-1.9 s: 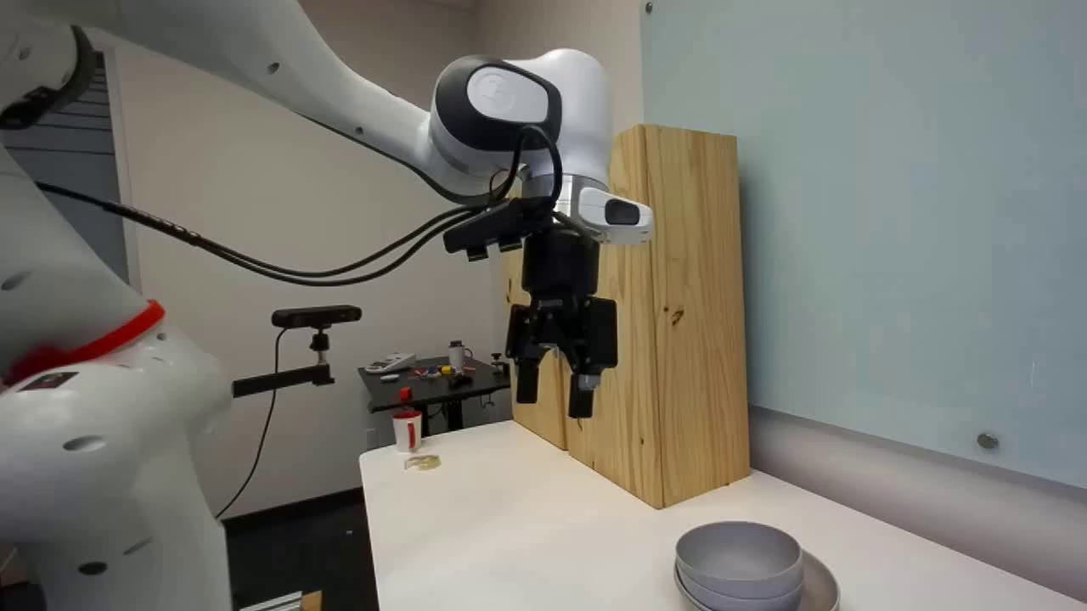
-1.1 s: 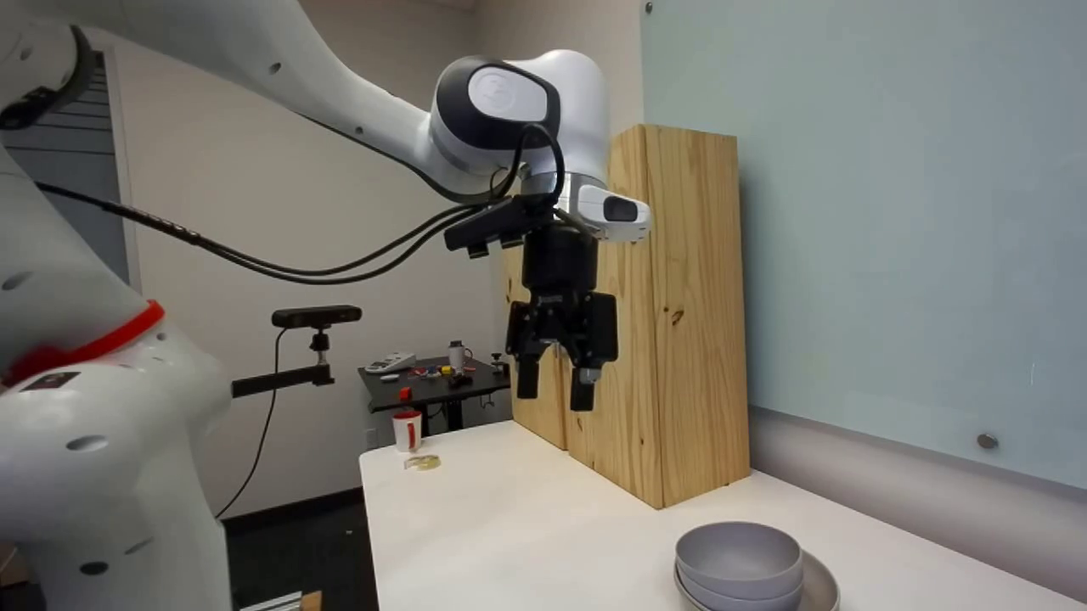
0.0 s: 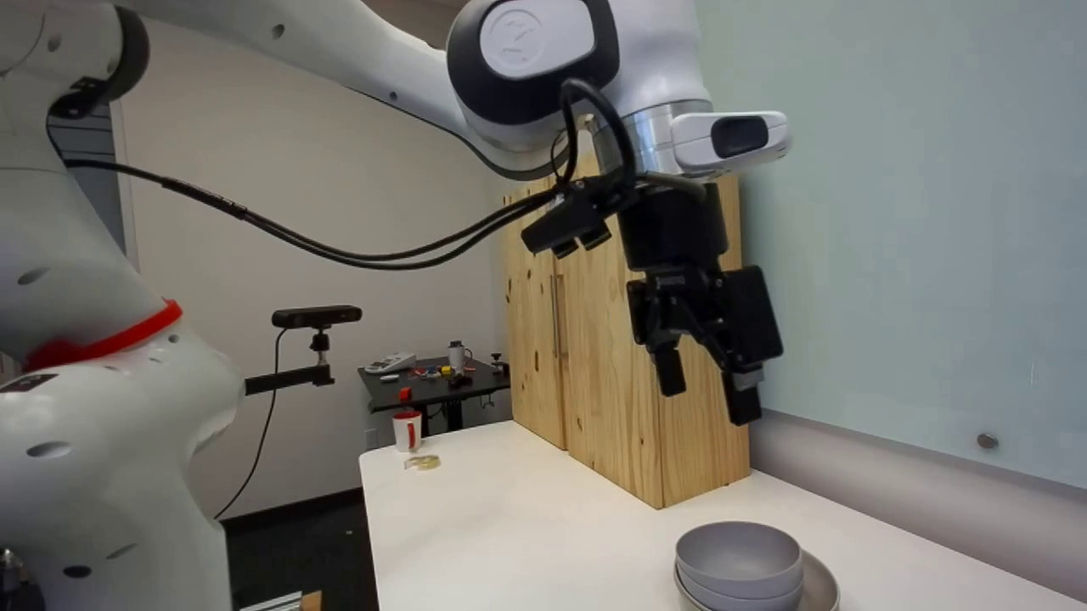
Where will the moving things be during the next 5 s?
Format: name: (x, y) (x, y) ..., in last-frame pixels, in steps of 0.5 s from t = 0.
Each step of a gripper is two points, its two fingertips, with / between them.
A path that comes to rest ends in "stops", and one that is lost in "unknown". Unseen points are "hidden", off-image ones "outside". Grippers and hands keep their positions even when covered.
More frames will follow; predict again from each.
gripper: (750, 420)/(681, 396) (805, 527)/(732, 480) (817, 519)/(745, 479) (772, 490)/(711, 459) (784, 499)/(725, 473) (747, 558)/(695, 526) (775, 591)/(717, 554) (812, 582)/(751, 544) (796, 583)/(742, 545) (804, 597)/(750, 558) outside/(763, 592)

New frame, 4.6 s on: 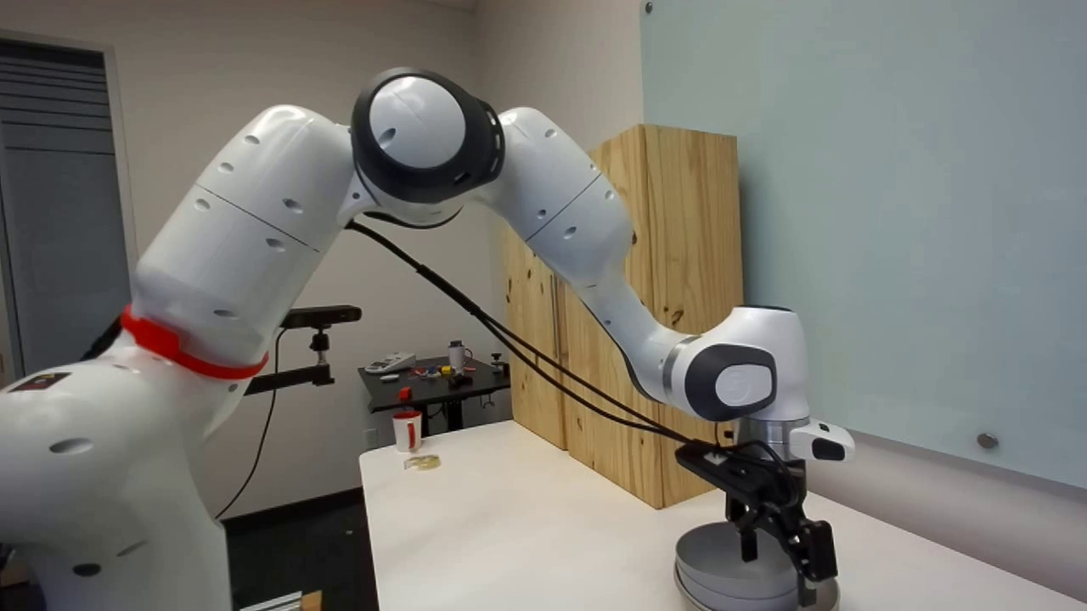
gray bowl: (739, 565) (739, 566) (740, 568) (741, 569) (741, 569) (741, 569) (744, 568) (749, 566) (753, 564) (745, 546) (734, 487)
gripper: (806, 601)/(752, 562) outside/(766, 602) outside/(760, 609) outside/(749, 596) outside/(751, 602) outside/(756, 579) (836, 596)/(781, 567) (817, 589)/(799, 579) (807, 577)/(804, 575) (796, 557)/(793, 555) (782, 489)/(779, 488)

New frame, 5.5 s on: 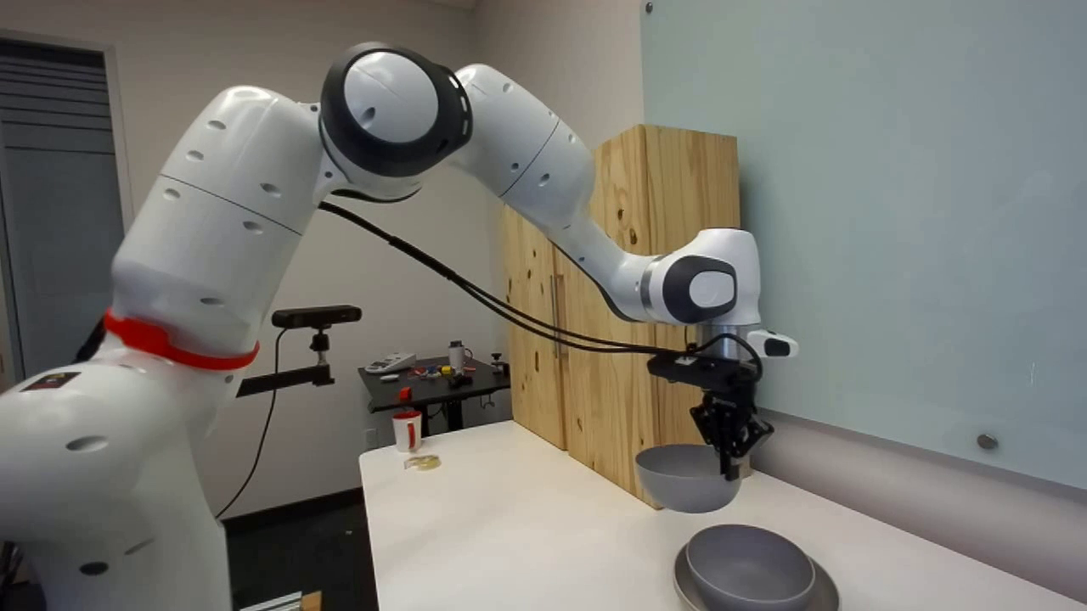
gray bowl: (688, 479) (623, 476) (568, 480) (536, 488) (534, 512) (531, 536) (530, 550) stops
gripper: (734, 478)/(732, 477) (665, 472)/(663, 471) (601, 473)/(599, 472) (566, 485)/(564, 484) (561, 520)/(559, 519) (570, 544)/(568, 543) (571, 543)/(569, 543) (582, 546)/(561, 538) (615, 532)/(575, 519) (651, 526)/(608, 512) (712, 529)/(664, 511)

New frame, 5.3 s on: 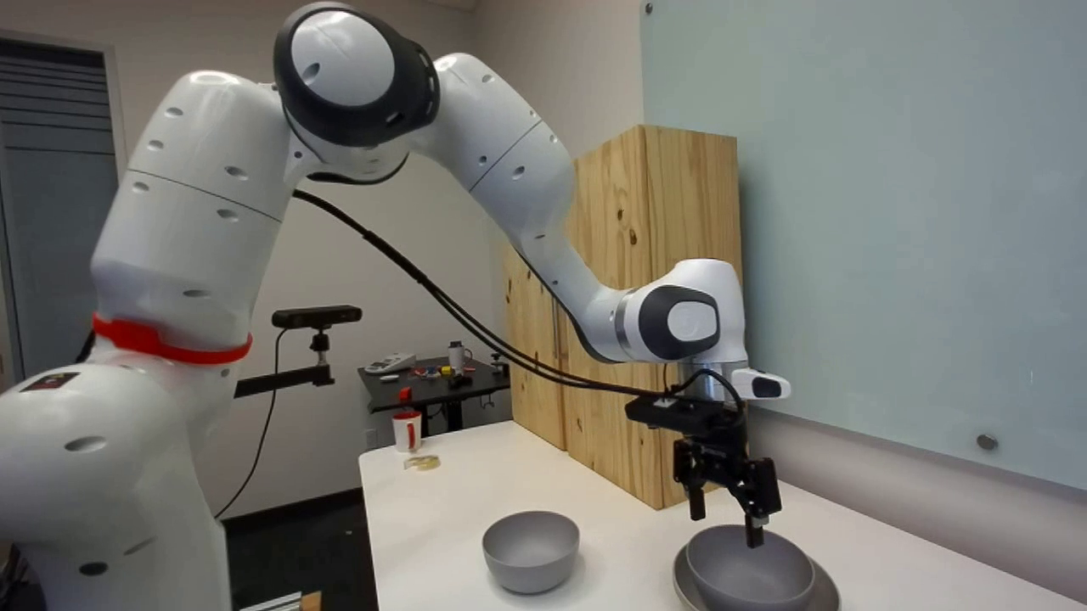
gripper: (756, 543)/(702, 519) (809, 512)/(748, 487) (872, 547)/(804, 517) (877, 553)/(810, 521) (877, 552)/(810, 521) (877, 552)/(810, 521) (877, 552)/(810, 521) (909, 522)/(838, 496) (911, 519)/(841, 495) (869, 553)/(807, 525) (877, 576)/(807, 548)

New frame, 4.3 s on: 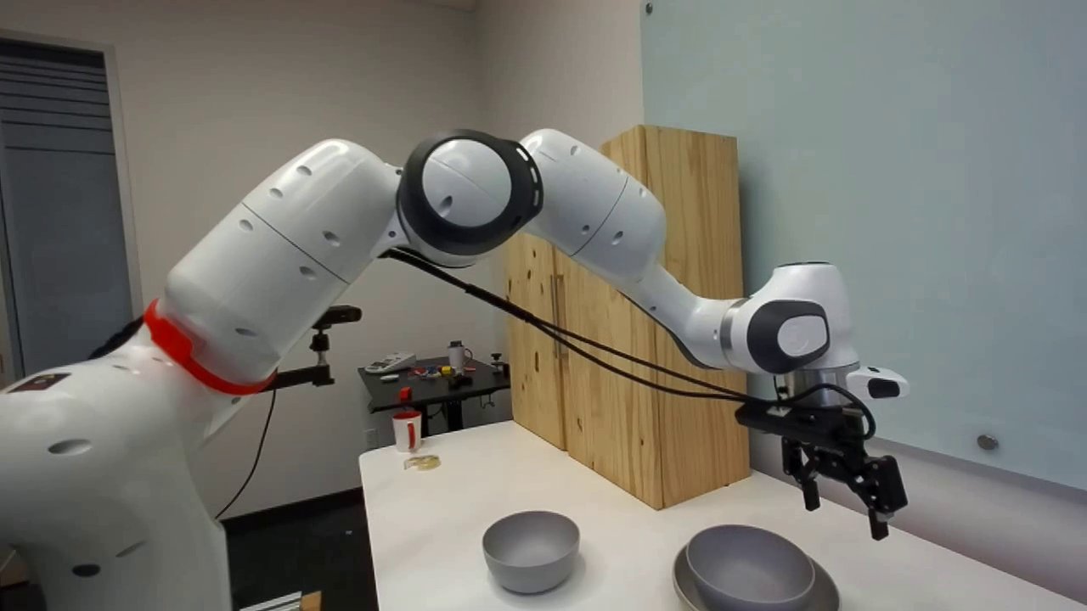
gripper: (880, 534)/(817, 509) (869, 573)/(803, 543) (882, 573)/(808, 551) (853, 560)/(783, 540) (840, 582)/(768, 556) (821, 596)/(777, 578) (799, 584)/(797, 583) (819, 588)/(782, 573) (851, 588)/(777, 561) (840, 599)/(789, 580) (816, 609)/(809, 606)

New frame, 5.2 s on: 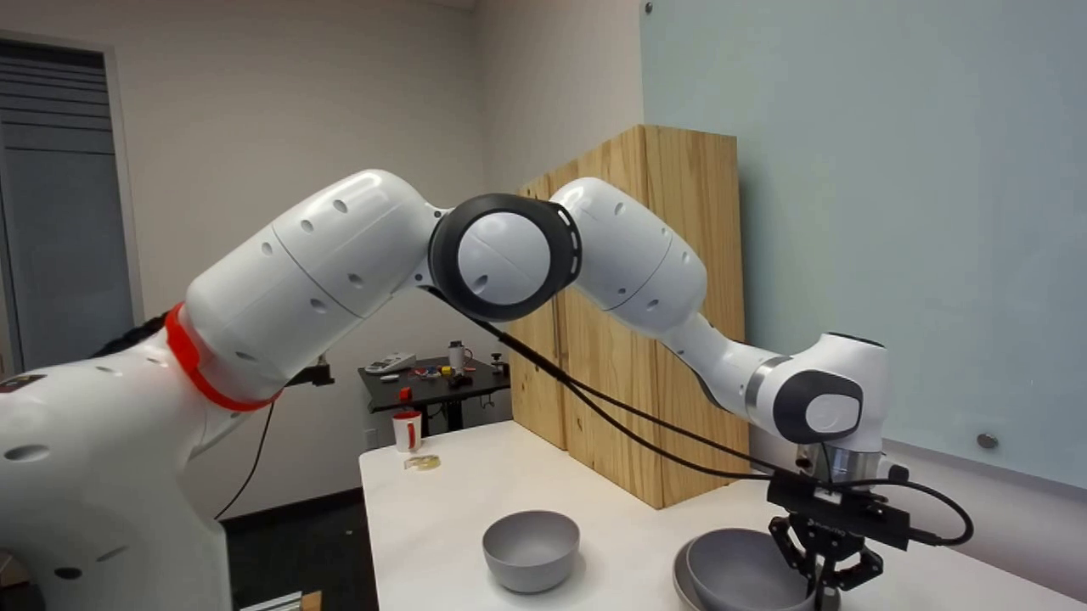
gray bowl: (751, 575) (763, 557) (760, 517) (737, 472) (721, 468) (707, 475) (674, 475) (669, 497) (664, 510) (656, 519) (652, 530)
gripper: (816, 608)/(812, 607) (829, 580)/(825, 579) (824, 534)/(821, 533) (792, 468)/(789, 468) (759, 465)/(756, 464) (760, 475)/(757, 474) (721, 466)/(718, 466) (716, 490)/(713, 490) (726, 520)/(723, 519) (695, 509)/(693, 509) (703, 532)/(700, 532)

